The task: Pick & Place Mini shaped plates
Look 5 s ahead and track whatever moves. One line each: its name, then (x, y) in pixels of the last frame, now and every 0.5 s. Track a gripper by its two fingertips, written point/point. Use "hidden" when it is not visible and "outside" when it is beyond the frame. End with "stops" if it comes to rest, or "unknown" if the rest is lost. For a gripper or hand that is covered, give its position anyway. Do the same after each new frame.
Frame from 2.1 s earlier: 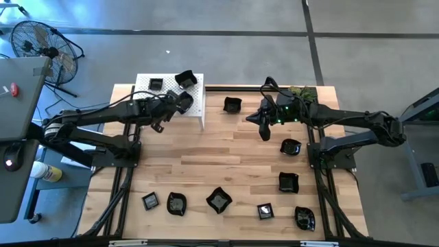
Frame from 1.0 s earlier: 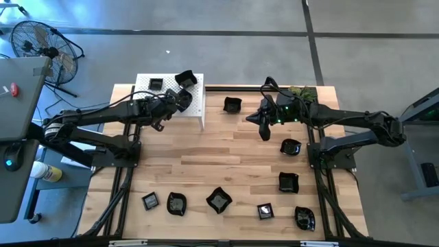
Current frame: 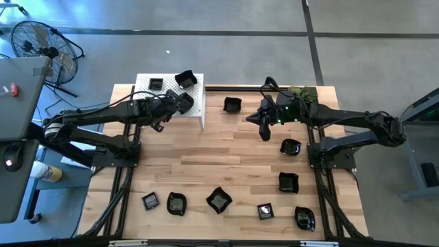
robot's left gripper: (175, 109)/(176, 106) (172, 109)/(173, 109) (174, 129)/(174, 129) (175, 158)/(175, 158) (177, 182)/(177, 182) (170, 202)/(170, 202) (165, 203)/(169, 204) (164, 200)/(169, 200) (165, 199)/(169, 200) (167, 200)/(170, 200) (169, 200)/(169, 200)
robot's right gripper: (246, 119)/(246, 119) (246, 119)/(246, 118) (245, 120)/(245, 119) (246, 131)/(246, 131) (245, 136)/(245, 136) stops

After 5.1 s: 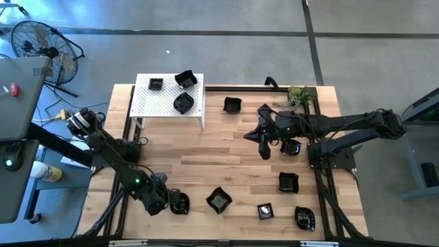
black leaf-shaped dish: (179, 203) (181, 198) (184, 193) (186, 187) (188, 133) (182, 103) (181, 100) (182, 100) stops
robot's left gripper: (170, 201)/(170, 201) (169, 201)/(173, 201) (172, 202)/(173, 203) (179, 181)/(179, 181) (180, 126)/(180, 126) (174, 95)/(174, 95) stops

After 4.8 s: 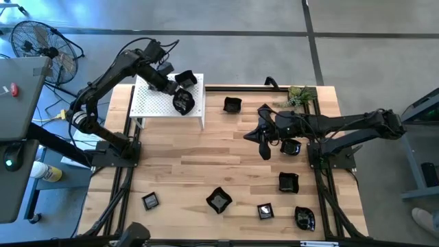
black wavy square bowl: (233, 105) (233, 105) (233, 105) (233, 105) (233, 105) (233, 105) (232, 105) (231, 104) (230, 104) (230, 113) (215, 140)
robot's left gripper: (176, 94)/(176, 94) (176, 94)/(176, 94) (178, 95)/(179, 96) (175, 92)/(175, 92) (192, 95)/(192, 95) (196, 112)/(196, 113) (186, 114)/(187, 114) (185, 116)/(186, 116) (185, 116)/(185, 117) (186, 117)/(186, 117) (186, 124)/(186, 125)
robot's right gripper: (244, 138)/(244, 137) (244, 138)/(244, 137) (244, 138)/(244, 137) (245, 131)/(245, 131) (250, 108)/(250, 107) (244, 97)/(245, 97) (241, 99)/(244, 98) (239, 101)/(241, 101) (238, 101)/(238, 101) (241, 107)/(241, 107) (222, 137)/(222, 137)

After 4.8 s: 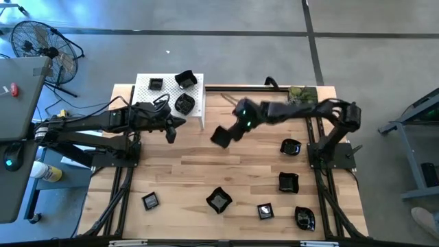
black wavy square bowl: (222, 137) (206, 144) (207, 146) (208, 146) (208, 146) (208, 146) (208, 146) (208, 146) (209, 146) (215, 123) (214, 98)
robot's left gripper: (186, 121)/(186, 121) (186, 125)/(186, 126) (186, 129)/(186, 129) (194, 137)/(194, 137) (194, 139)/(194, 139) (196, 144)/(196, 144) (194, 148)/(198, 148) (195, 149)/(199, 149) (197, 150)/(197, 150) (213, 143)/(213, 143) (199, 94)/(199, 94)
robot's right gripper: (230, 132)/(230, 132) (215, 139)/(215, 139) (215, 135)/(217, 133) (237, 134)/(237, 134) (252, 136)/(252, 135) stops

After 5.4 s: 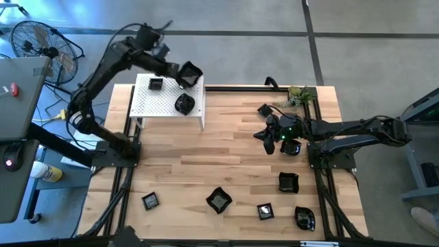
black wavy square bowl: (190, 73) (184, 70) (183, 75) (182, 77) (182, 79) (182, 79) hidden hidden (182, 79) stops
robot's left gripper: (178, 75)/(178, 75) (172, 69)/(172, 69) (172, 73)/(172, 73) (170, 72)/(171, 73) (171, 72)/(172, 72) (199, 70)/(199, 70) (226, 97)/(226, 97) (214, 104)/(214, 104) (202, 114)/(202, 114) (196, 116)/(196, 116) (193, 118)/(193, 118)
robot's right gripper: (253, 136)/(253, 136) (253, 136)/(253, 136) (253, 136)/(253, 136) (253, 136)/(253, 136) (253, 136)/(253, 136) (261, 131)/(261, 131) (271, 127)/(274, 124) (274, 152)/(276, 149) (269, 193)/(269, 185) (267, 207)/(266, 201) (265, 209)/(264, 206)

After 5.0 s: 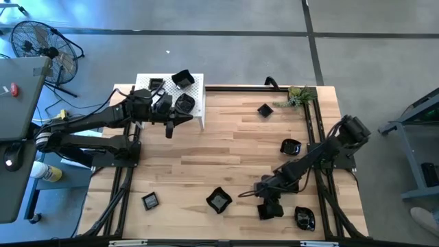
small black square dish: (265, 211) (265, 215) (265, 216) (265, 216) (257, 198) (244, 167) (236, 143) (235, 128) (235, 113) (234, 105) (233, 106)
robot's left gripper: (193, 118)/(193, 118) (193, 118)/(193, 118) (193, 118)/(193, 118) (193, 118)/(193, 118) (193, 119)/(193, 119) (193, 120)/(193, 120) (194, 118)/(194, 118) (200, 110)/(201, 111) (215, 110)/(218, 113) (220, 109)/(223, 111) (226, 108)/(229, 110)
robot's right gripper: (265, 209)/(264, 206) (264, 209)/(264, 209) (266, 210)/(266, 206) (263, 211)/(263, 210) (260, 211)/(260, 211) (247, 173)/(247, 172) (236, 125)/(236, 125) (240, 105)/(240, 104) stops

